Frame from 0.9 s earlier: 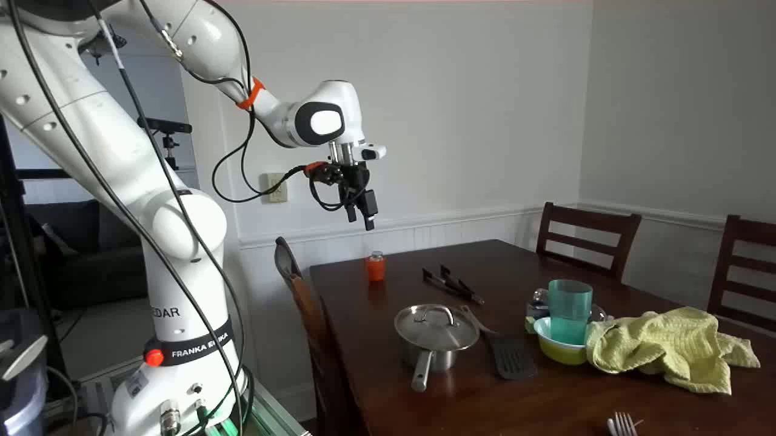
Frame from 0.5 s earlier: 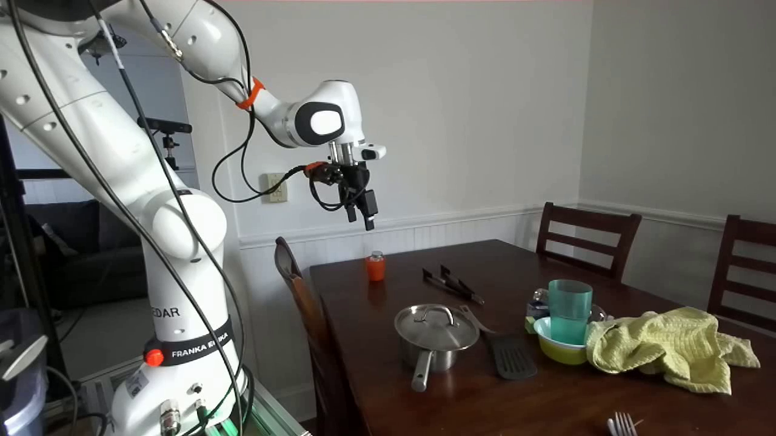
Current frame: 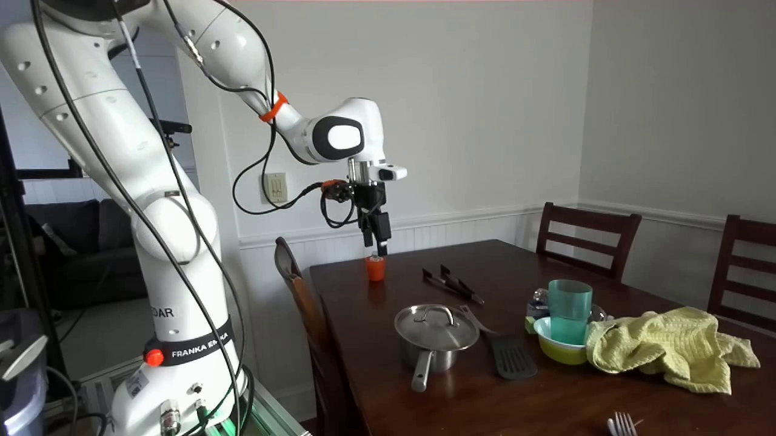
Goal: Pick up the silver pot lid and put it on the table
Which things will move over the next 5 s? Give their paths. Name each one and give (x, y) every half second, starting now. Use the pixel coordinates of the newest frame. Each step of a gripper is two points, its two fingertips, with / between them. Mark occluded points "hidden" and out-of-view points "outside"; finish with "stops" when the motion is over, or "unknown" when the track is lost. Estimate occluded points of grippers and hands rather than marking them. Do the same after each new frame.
silver pot lid: (436, 327) (436, 327) (436, 327) (436, 327) (436, 327) (439, 326) (448, 328) (466, 337) (484, 346) (495, 368) (504, 394)
gripper: (384, 255)/(371, 246) (403, 287)/(395, 275) (424, 303)/(417, 288) (434, 314)/(428, 300) (435, 318)/(432, 310) (435, 318)/(434, 316) (445, 313)/(444, 311) (472, 323)/(471, 320) (474, 331)/(473, 328) (502, 360)/(502, 357) (499, 404)/(500, 400)

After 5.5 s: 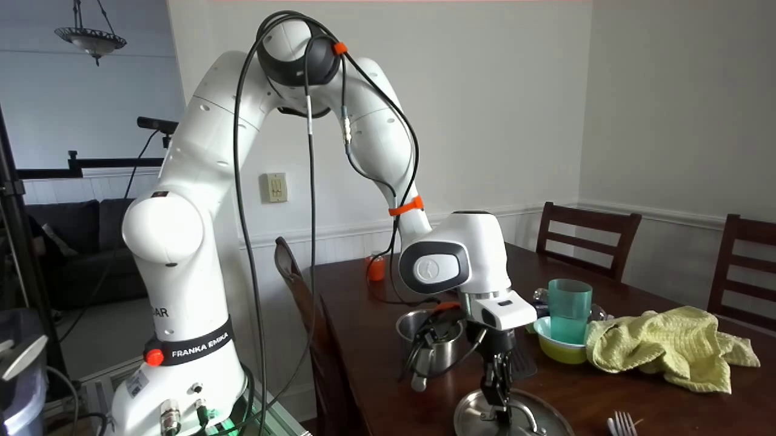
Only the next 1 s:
gripper: (505, 420)/(506, 415) (507, 424)/(509, 418) (516, 427)/(522, 405)

